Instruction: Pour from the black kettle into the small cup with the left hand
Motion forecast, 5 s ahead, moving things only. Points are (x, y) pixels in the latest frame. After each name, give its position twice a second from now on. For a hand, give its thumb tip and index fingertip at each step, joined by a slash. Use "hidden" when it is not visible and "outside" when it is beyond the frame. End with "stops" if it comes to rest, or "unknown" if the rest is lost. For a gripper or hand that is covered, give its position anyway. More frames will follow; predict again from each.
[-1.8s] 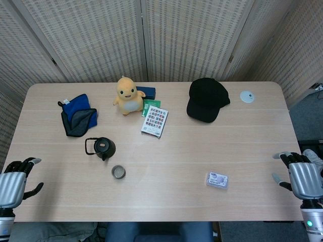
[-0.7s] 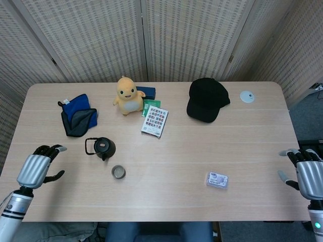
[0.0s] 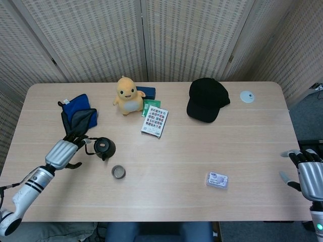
left hand: (81, 163)/(91, 141) (81, 155)/(92, 135) (79, 153)/(88, 136) (76, 159)/(84, 144) (80, 163)/(89, 145) (91, 164)/(103, 142) (103, 162)/(115, 140) (109, 159)/(120, 136) (115, 157)/(125, 134) (113, 157)/(124, 133) (108, 153)/(117, 128)
right hand: (281, 172)/(281, 155) (283, 174)/(284, 156) (284, 174)/(285, 157) (283, 175)/(284, 157) (283, 175)/(284, 158) (285, 176)/(286, 159) (289, 178)/(291, 160) (292, 179)/(293, 161) (294, 179)/(296, 162) (296, 180)/(299, 162) (297, 180)/(300, 162)

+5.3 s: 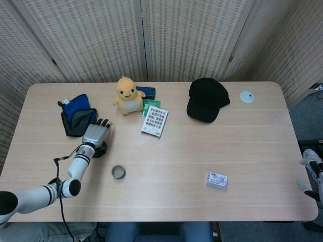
left hand: (105, 148)/(112, 124) (99, 149)/(105, 124) (92, 154)/(100, 132) (79, 163)/(86, 148) (77, 168)/(87, 149) (76, 168)/(85, 148) (77, 170)/(87, 150) (79, 172)/(89, 152) (78, 172)/(87, 153) (80, 174)/(89, 154) (81, 175)/(89, 156)
right hand: (297, 180)/(300, 162) (295, 180)/(297, 162) (291, 179)/(292, 161) (289, 179)/(290, 161) (291, 178)/(292, 160) (293, 171)/(294, 153) (294, 170)/(295, 152) (295, 172)/(296, 154) (295, 172)/(297, 154) stops

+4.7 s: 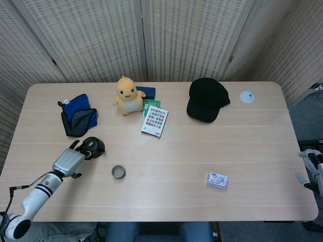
black kettle: (93, 148) (93, 148) (93, 149) (93, 149) (92, 150) (92, 151) (92, 152) (93, 153) (94, 157) (92, 158) (88, 155)
left hand: (81, 174)/(89, 155) (81, 175)/(89, 156) (81, 175)/(89, 157) (82, 176)/(90, 157) (83, 177)/(90, 159) (83, 179)/(90, 160) (84, 177)/(91, 161) (89, 176)/(88, 165) (95, 170)/(88, 163) (101, 161)/(86, 158) (99, 150)/(82, 152)

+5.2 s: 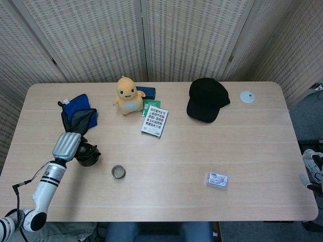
black kettle: (86, 154) (85, 155) (87, 155) (94, 158) (104, 163) (103, 162) (103, 161) (103, 161) (102, 160) stops
left hand: (96, 146)/(81, 150) (96, 147)/(81, 151) (98, 150)/(82, 153) (106, 155)/(89, 157) (119, 161)/(102, 162) (119, 161)/(104, 162) (119, 162)/(104, 162) (119, 163)/(105, 163) (116, 164)/(105, 164) (117, 164)/(106, 165) (118, 166)/(108, 165)
right hand: (300, 175)/(302, 157) (299, 175)/(302, 157) (300, 176)/(302, 158) (300, 176)/(303, 158) (300, 170)/(302, 152) (302, 172)/(305, 154) (303, 173)/(307, 154) (304, 173)/(310, 155) (305, 174)/(311, 156) stops

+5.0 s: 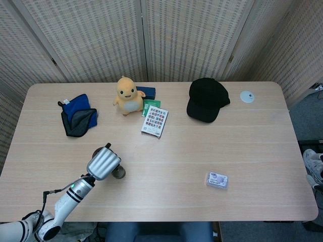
black kettle: (104, 158) (104, 158) (104, 157) (105, 159) (105, 156) (104, 155) (104, 155) (104, 155) (104, 156) (98, 154) (97, 154)
left hand: (118, 166)/(108, 165) (119, 167)/(108, 166) (119, 168)/(110, 166) (121, 170)/(111, 168) (122, 170)/(112, 168) (121, 169)/(111, 166) (120, 167)/(110, 164) (118, 161)/(107, 160) (118, 155)/(104, 157) (114, 149)/(99, 152) (111, 147)/(96, 151)

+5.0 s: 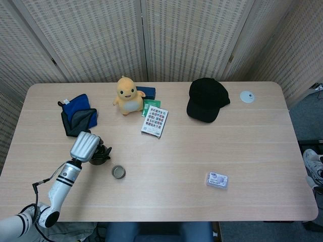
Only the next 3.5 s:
left hand: (111, 147)/(96, 151) (110, 148)/(96, 151) (110, 148)/(94, 151) (110, 150)/(94, 150) (109, 151)/(92, 150) (107, 152)/(93, 148) (105, 154)/(96, 144) (91, 158)/(91, 139)
right hand: (306, 176)/(312, 158) (306, 176)/(311, 158) (305, 176)/(310, 158) (304, 176)/(309, 158) (304, 176)/(309, 158) (304, 177)/(309, 158) (304, 177)/(308, 159) (301, 176)/(304, 158)

